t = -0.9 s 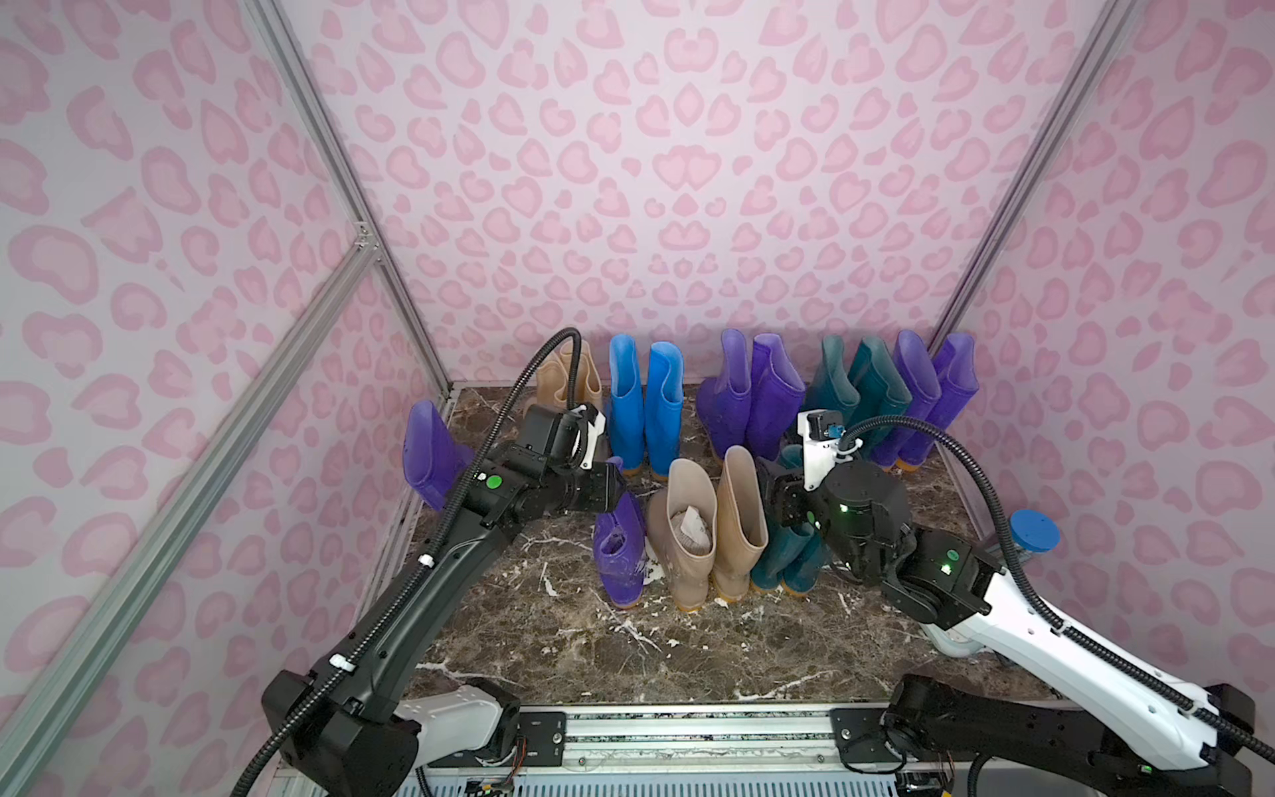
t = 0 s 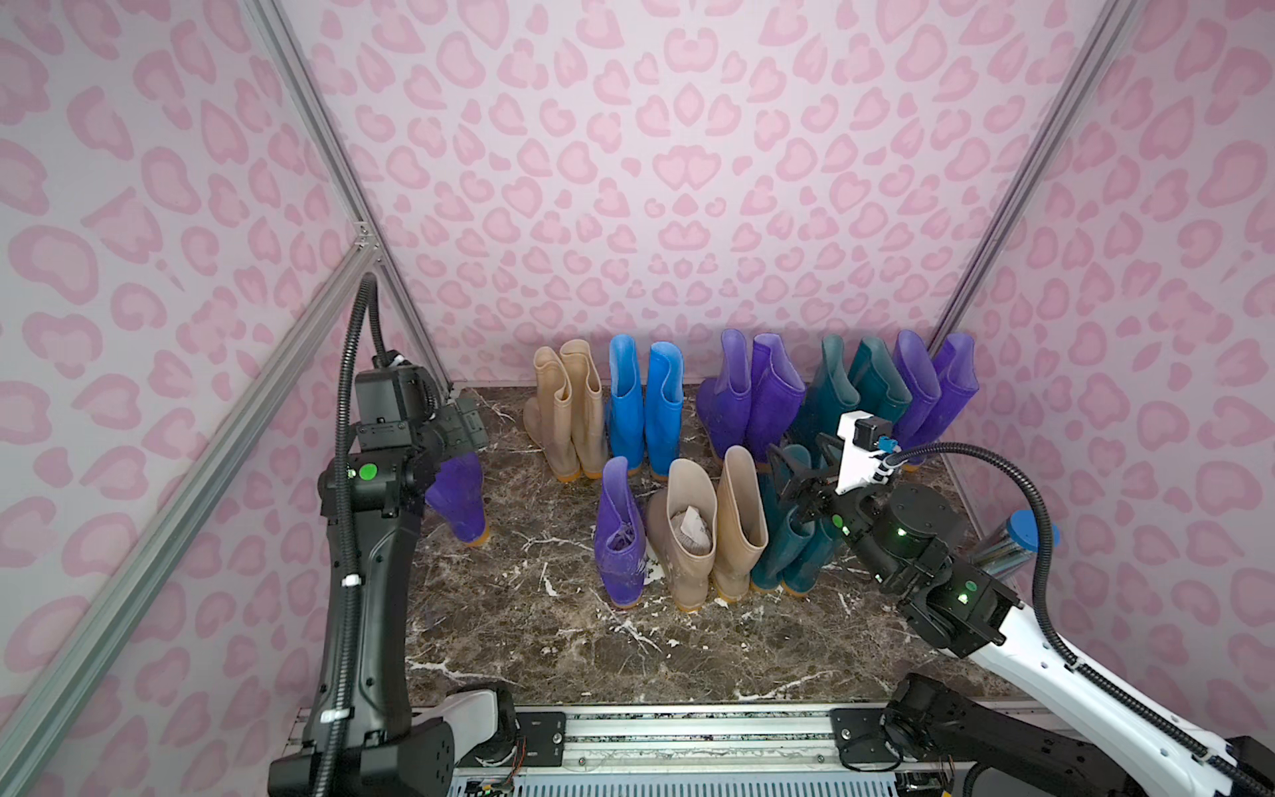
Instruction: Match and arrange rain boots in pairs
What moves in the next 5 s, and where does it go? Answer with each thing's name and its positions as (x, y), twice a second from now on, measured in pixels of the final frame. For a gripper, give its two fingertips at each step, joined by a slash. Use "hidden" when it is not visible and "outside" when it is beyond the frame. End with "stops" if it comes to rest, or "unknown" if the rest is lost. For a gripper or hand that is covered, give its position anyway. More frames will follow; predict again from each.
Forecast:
purple rain boot: (450, 488) (458, 491) (486, 484) (544, 516) (568, 531) stops
robot's left gripper: (409, 437)/(471, 415) (405, 453)/(443, 433) (478, 455)/(480, 454) (544, 489)/(546, 489) (573, 510)/(575, 510) (565, 499)/(589, 499) (531, 478)/(575, 481) (488, 478)/(549, 474) (476, 476)/(537, 466) (448, 438)/(508, 426) (464, 478)/(518, 469)
robot's right gripper: (770, 447)/(817, 437) (776, 443)/(824, 432) (776, 447)/(822, 436) (790, 441)/(836, 432) (791, 438)/(837, 430) (791, 437)/(837, 430) (786, 434)/(833, 426) (780, 428)/(838, 412) (830, 408)/(895, 410) (960, 407)/(1023, 440) (908, 459)/(968, 479)

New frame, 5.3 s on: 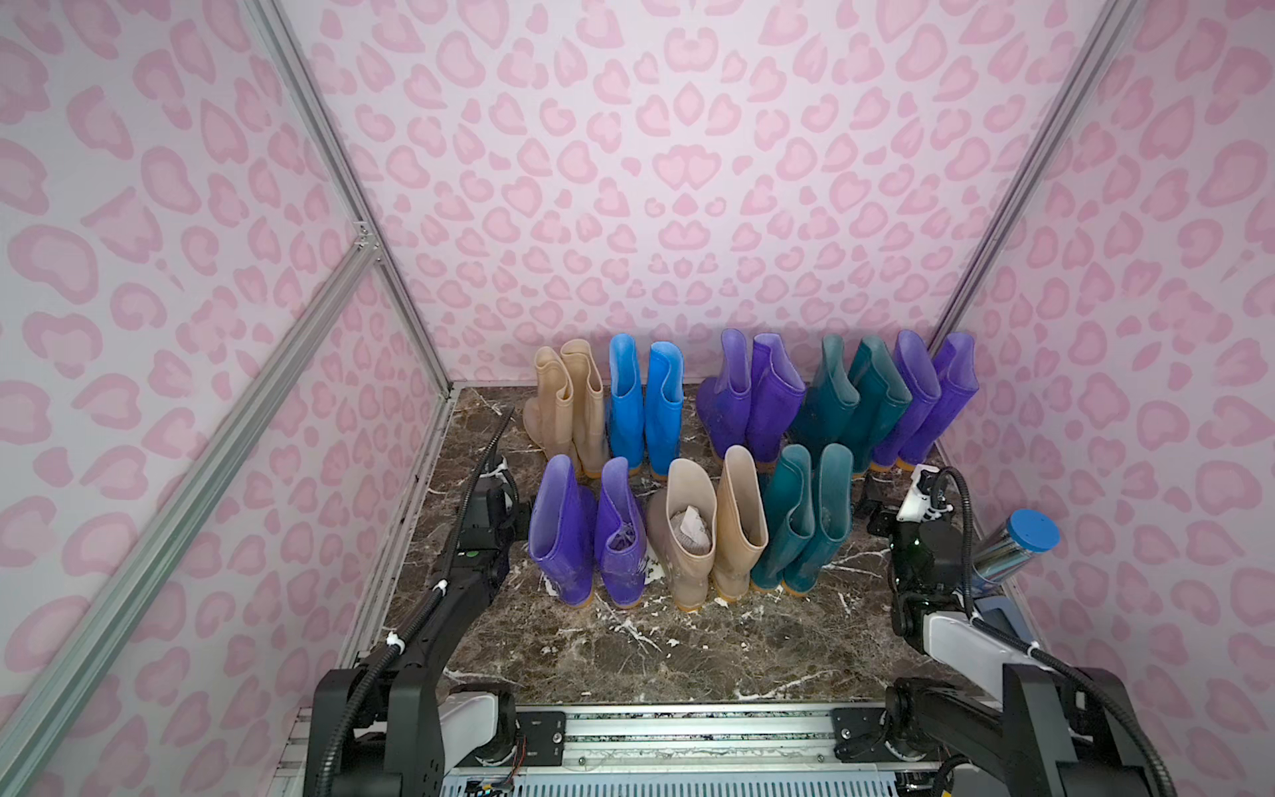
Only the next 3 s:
robot's left gripper: (485, 506)/(536, 501) (514, 497)/(560, 502) (518, 492)/(564, 497) stops
robot's right gripper: (870, 477)/(925, 487) (842, 484)/(895, 485) (833, 492)/(885, 492) (854, 484)/(907, 494) stops

